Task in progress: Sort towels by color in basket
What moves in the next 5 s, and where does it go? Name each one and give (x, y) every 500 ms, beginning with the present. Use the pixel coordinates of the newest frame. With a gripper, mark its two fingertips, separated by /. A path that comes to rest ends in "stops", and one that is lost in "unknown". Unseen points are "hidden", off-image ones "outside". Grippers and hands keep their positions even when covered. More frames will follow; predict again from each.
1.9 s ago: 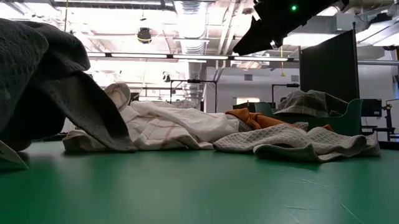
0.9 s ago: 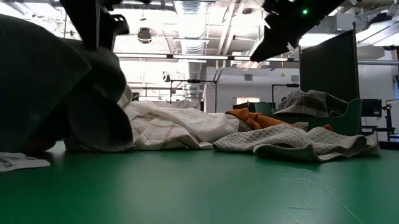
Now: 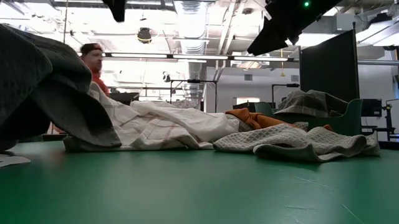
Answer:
dark gray towel: (44, 86) (44, 86) (43, 86) (42, 86) (38, 87) (37, 84) (59, 50) (36, 36) (32, 42) (45, 40) (53, 39)
orange plastic basket: (14, 100) (14, 100) (14, 100) (13, 100) (11, 100) (12, 100) (22, 100) (24, 98) (25, 98) (34, 95) (39, 93)
robot's left gripper: (120, 25)/(109, 9) (105, 90)/(89, 85) (95, 102)/(74, 96) (73, 100)/(49, 98) (52, 104)/(29, 104) (54, 92)/(54, 92) outside outside outside outside outside
robot's right gripper: (247, 51)/(253, 54) (256, 59)/(262, 59) (259, 61)/(264, 61) (257, 58)/(262, 58) (256, 57)/(262, 57) stops

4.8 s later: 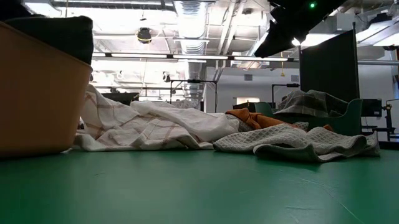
dark gray towel: (53, 39) (53, 39) (53, 39) (53, 39) (53, 39) (53, 38) (52, 39) (47, 45) (43, 45) (43, 33) (44, 26)
orange plastic basket: (39, 93) (39, 93) (39, 93) (39, 93) (39, 93) (39, 93) (39, 93) (39, 93) (40, 93) (45, 92) (47, 91)
robot's left gripper: outside outside outside outside outside outside (34, 36)/(33, 36) (27, 120)/(25, 120) (61, 85)/(32, 77) (54, 20)/outside outside

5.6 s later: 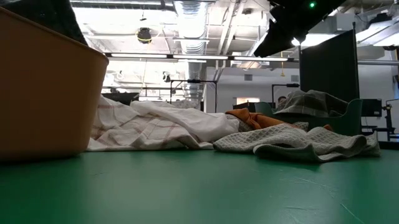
dark gray towel: (44, 26) (48, 31) (51, 35) (53, 37) (51, 47) hidden hidden hidden hidden hidden hidden
orange plastic basket: (47, 91) (47, 91) (47, 91) (47, 91) (47, 91) (45, 92) (40, 94) (36, 95) stops
robot's left gripper: outside (1, 60)/outside (14, 107)/outside (64, 30)/(47, 15) (77, 83)/(56, 78) (45, 118)/(18, 116) (42, 117)/(28, 116) (38, 106)/(28, 102) (68, 54)/(59, 44) (108, 84)/(107, 84) (117, 117)/(118, 115)

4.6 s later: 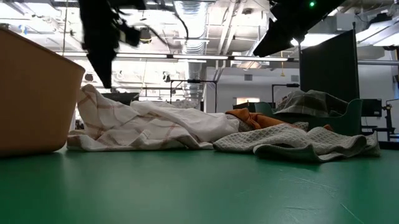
white checked towel: (130, 126) (130, 125) (130, 109) (132, 94) (151, 88) (145, 87) (125, 90) (160, 75) (198, 58) (239, 42) (288, 33)
plain white cloth: (190, 119) (189, 119) (183, 117) (178, 115) (178, 112) (178, 112) (175, 109) (172, 116) (170, 123) (168, 129) (168, 129)
robot's left gripper: (110, 89)/(110, 89) (117, 122)/(117, 121) (122, 134)/(121, 134) (155, 15)/(155, 15) outside outside outside outside outside (158, 23)/(156, 14) (184, 33)/(183, 24)
robot's right gripper: (253, 54)/(259, 55) (254, 55)/(259, 56) (255, 56)/(260, 57) (250, 53)/(254, 55) (198, 11)/(203, 14) outside (129, 23)/(146, 31) (123, 23)/(127, 25) (160, 2)/(161, 3) outside outside

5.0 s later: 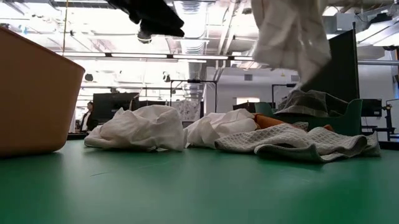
white checked towel: (291, 32) (304, 84) (310, 103) (311, 101) (312, 99) (313, 99) (313, 104) (314, 110) (315, 105) stops
robot's left gripper: (185, 31)/(185, 23) (194, 16)/(194, 6) (184, 28)/(183, 21) (181, 32)/(180, 25) (180, 37)/(178, 30) (179, 39)/(177, 33) (179, 38)/(177, 30) (179, 39)/(177, 32) (177, 43)/(175, 36) (178, 42)/(175, 34) (179, 35)/(175, 25)
robot's right gripper: outside (283, 68)/(284, 68) (296, 110)/(296, 109) (295, 131)/(297, 129) (300, 108)/(305, 105) (299, 65)/(306, 64) (293, 68)/(301, 67) (304, 118)/(314, 117) (280, 59)/(290, 61) (269, 63)/(273, 64) (277, 105)/(283, 98)

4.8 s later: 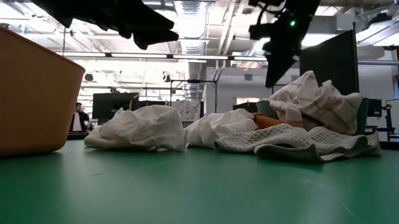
white checked towel: (315, 105) (315, 105) (314, 103) (315, 93) (318, 103) (321, 107) (320, 100) stops
robot's left gripper: (179, 34)/(175, 24) (178, 37)/(174, 27) (177, 41)/(172, 31) (177, 41)/(172, 31) (176, 43)/(171, 34) (175, 45)/(170, 37) (175, 47)/(169, 39) (173, 51)/(167, 43) (161, 35)/(155, 25) (154, 33)/(146, 23) (142, 25)/(134, 15)
robot's right gripper: (266, 89)/(270, 85) (293, 114)/(298, 103) (301, 109)/(301, 108) (312, 59)/(313, 59) (317, 104)/(317, 104) (329, 120)/(330, 119) (315, 80)/(316, 79) (314, 64)/(317, 62) (291, 57)/(291, 55) (294, 102)/(284, 94) (305, 121)/(291, 110)

